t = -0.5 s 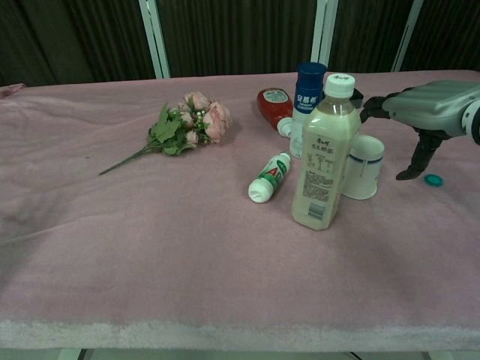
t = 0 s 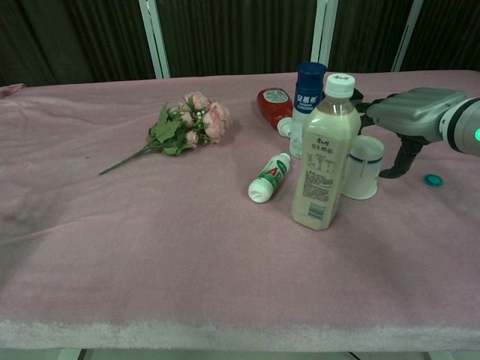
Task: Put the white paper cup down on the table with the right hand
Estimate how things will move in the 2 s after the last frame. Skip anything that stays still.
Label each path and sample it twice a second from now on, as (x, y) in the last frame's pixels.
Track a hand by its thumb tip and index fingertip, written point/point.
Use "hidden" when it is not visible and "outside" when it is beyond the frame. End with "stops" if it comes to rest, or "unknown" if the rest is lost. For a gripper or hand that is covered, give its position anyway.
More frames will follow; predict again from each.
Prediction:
white paper cup: (361, 167) (373, 160) (446, 160) (445, 166) (445, 166)
right robot hand: (380, 174)/(358, 132) (391, 163)/(373, 128) (468, 163)/(442, 125) (467, 170)/(433, 130) outside

